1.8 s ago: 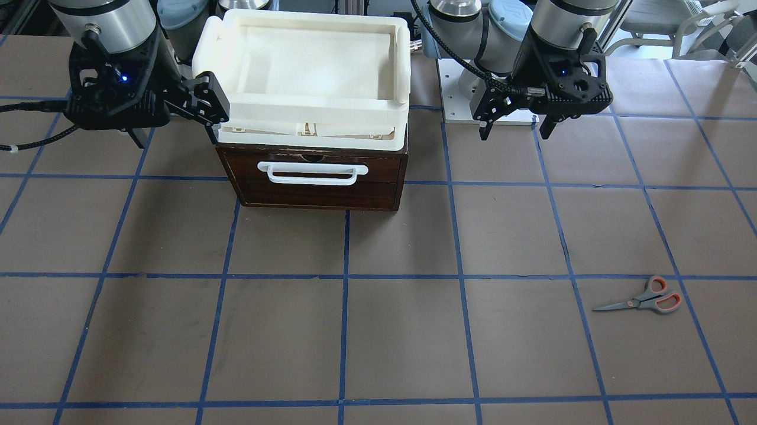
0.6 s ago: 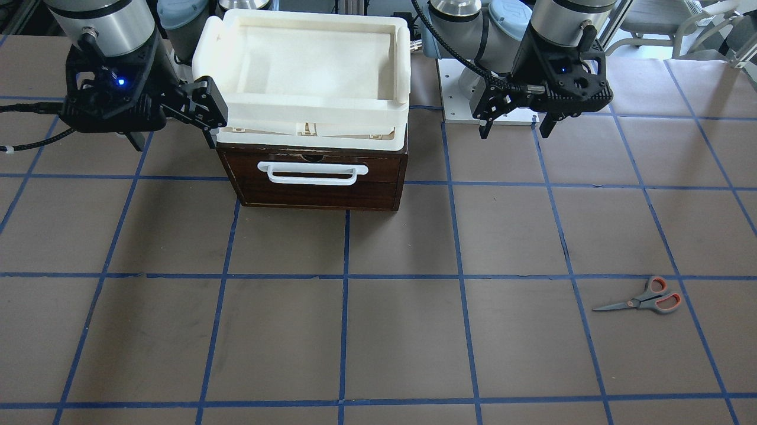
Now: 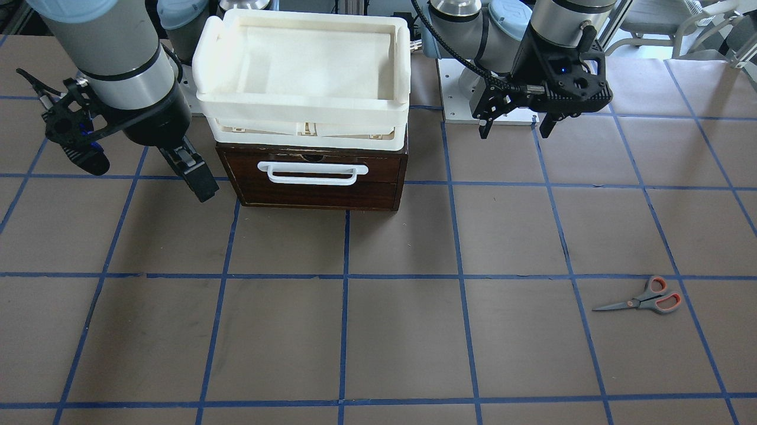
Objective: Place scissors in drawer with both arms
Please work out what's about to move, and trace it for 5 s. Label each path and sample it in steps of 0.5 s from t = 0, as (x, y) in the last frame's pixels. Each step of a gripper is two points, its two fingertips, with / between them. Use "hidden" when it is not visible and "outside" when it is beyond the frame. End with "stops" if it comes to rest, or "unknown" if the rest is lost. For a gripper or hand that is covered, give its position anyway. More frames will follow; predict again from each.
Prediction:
robot's left gripper: (539, 136)/(484, 137) (538, 137)/(482, 135) (527, 135)/(471, 128) (555, 152)/(495, 147) (560, 160)/(500, 151) (536, 161)/(481, 150) (570, 173)/(515, 164) (634, 201)/(587, 170) (660, 260)/(637, 218) (680, 293)/(665, 252) (671, 314)/(656, 274)
robot's right gripper: (207, 194)/(174, 153) (254, 222)/(236, 175) (299, 234)/(290, 186) (316, 233)/(314, 186) (318, 226)/(318, 180) (314, 218)/(315, 173) (312, 215)/(313, 170) (311, 211)/(312, 166) (311, 211)/(312, 166) (313, 215)/(313, 171) (313, 216)/(313, 172)

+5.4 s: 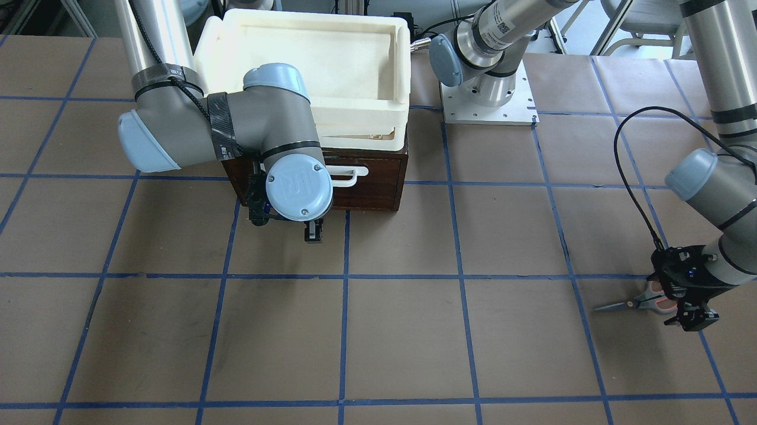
orange-handled scissors: (647, 300) (647, 300) (647, 300) (646, 299) (646, 299) (654, 297) (643, 275) (626, 248) (600, 223) (551, 205) (517, 193)
wooden drawer with white handle: (312, 152) (313, 159) (313, 165) (312, 171) (311, 177) (311, 181) (311, 185) (311, 189) (311, 194) (309, 198) (308, 202)
robot's left gripper: (666, 323)/(649, 282) (654, 325)/(638, 286) (647, 324)/(633, 287) (642, 321)/(631, 289) (638, 313)/(633, 298) (647, 309)/(642, 296) (658, 284)/(653, 270) (648, 259)/(643, 244) (578, 230)/(574, 215) (515, 208)/(511, 192) (505, 204)/(502, 188)
robot's right gripper: (314, 219)/(314, 176) (317, 233)/(316, 189) (320, 243)/(318, 199) (317, 253)/(314, 208) (312, 263)/(307, 217) (312, 273)/(308, 227) (313, 279)/(308, 233) (315, 288)/(310, 241) (313, 293)/(308, 246) (312, 299)/(306, 252) (310, 305)/(305, 258)

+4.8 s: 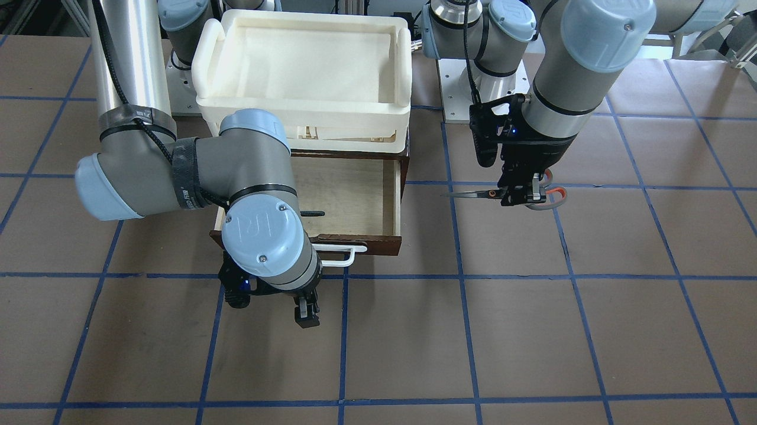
orange-handled scissors: (519, 194) (512, 192) (504, 191) (493, 189) (473, 185) (452, 182) (418, 184) (379, 189) (350, 203) (338, 211) (334, 214)
robot's left gripper: (506, 204)/(502, 189) (506, 204)/(503, 189) (496, 205)/(494, 189) (484, 201)/(482, 186) (486, 199)/(484, 183) (454, 197)/(452, 181) (394, 184)/(392, 169) (367, 195)/(366, 181) (339, 214)/(338, 200) (328, 218)/(328, 204) (323, 220)/(324, 206)
robot's right gripper: (311, 303)/(306, 256) (309, 309)/(303, 261) (306, 317)/(301, 269) (307, 320)/(302, 272) (304, 304)/(296, 255) (276, 281)/(241, 240) (221, 252)/(162, 231) (208, 222)/(144, 209) (208, 212)/(142, 203) (205, 204)/(139, 195) (205, 196)/(139, 187)

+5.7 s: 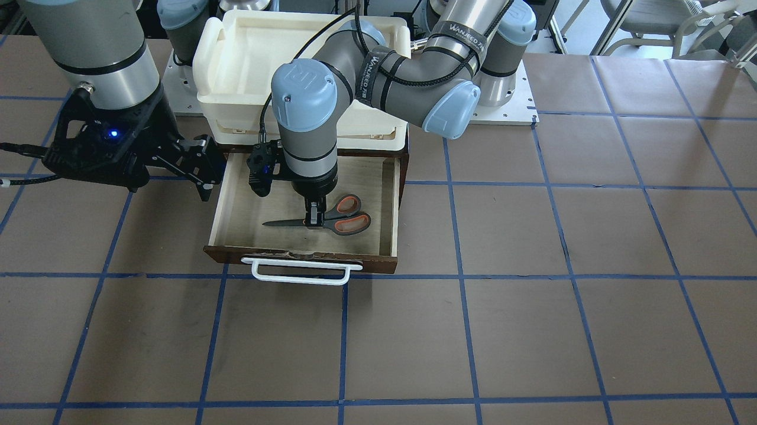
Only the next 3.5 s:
robot's left gripper: (317, 224)/(318, 209) (315, 228)/(316, 201) (324, 202)/(314, 165) (390, 188)/(355, 151) (509, 189)/(452, 170) (569, 169)/(510, 163) (545, 144)/(488, 141) (539, 142)/(483, 139)
robot's right gripper: (205, 195)/(140, 186) (206, 195)/(141, 186) (207, 194)/(142, 186) (218, 179)/(152, 175) (230, 162)/(166, 163) (229, 158)/(165, 159) stops

